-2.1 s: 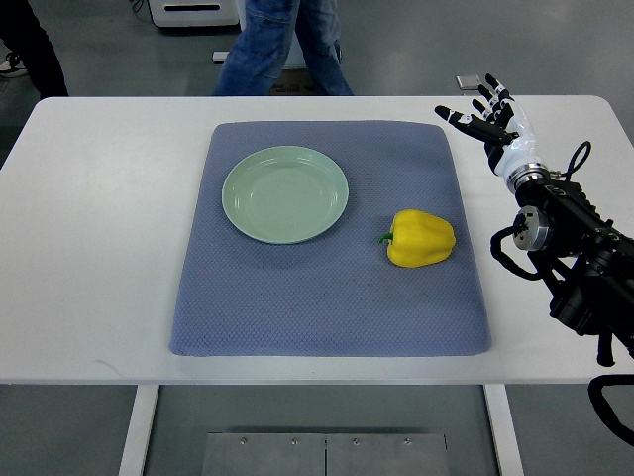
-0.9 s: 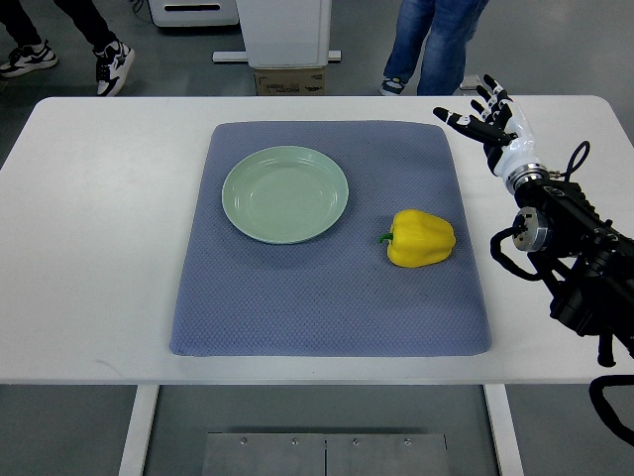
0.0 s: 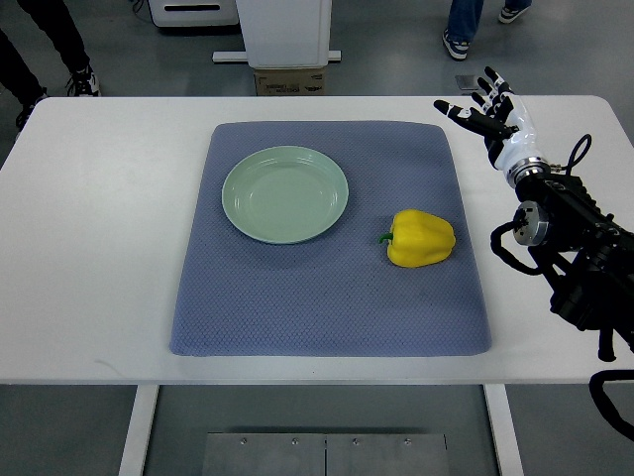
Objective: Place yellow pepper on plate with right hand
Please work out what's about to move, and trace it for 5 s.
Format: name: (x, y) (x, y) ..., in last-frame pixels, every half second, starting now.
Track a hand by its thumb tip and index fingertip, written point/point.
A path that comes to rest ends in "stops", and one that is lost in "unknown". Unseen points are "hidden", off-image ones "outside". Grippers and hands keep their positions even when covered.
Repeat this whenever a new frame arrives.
yellow bell pepper: (420, 238) (420, 238) (420, 238) (420, 238) (420, 238) (420, 238) (420, 238) (420, 238) (420, 237) (418, 228) (383, 189)
right robot hand: (434, 103)/(486, 67) (432, 111)/(480, 70) (422, 138)/(449, 69) (420, 177)/(420, 87) (428, 216)/(407, 124) (425, 246)/(393, 156) (417, 265)/(383, 178) (413, 272)/(382, 190) (409, 269)/(382, 196) (404, 254)/(384, 204) (366, 214)/(351, 168)

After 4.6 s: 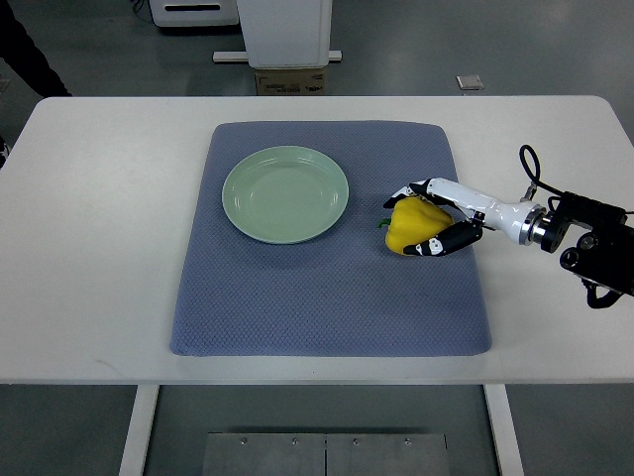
yellow bell pepper: (418, 226) (375, 181) (350, 164) (333, 160) (315, 179) (315, 196) (316, 200) stops
right robot hand: (403, 251)/(384, 205) (358, 205)/(343, 159) (332, 189)/(319, 143) (315, 184)/(303, 138) (297, 204)/(284, 158) (297, 220)/(283, 175) (298, 222)/(285, 164) (299, 221)/(285, 146) (313, 208)/(305, 121) (360, 166)/(370, 87) (408, 126)/(443, 67)

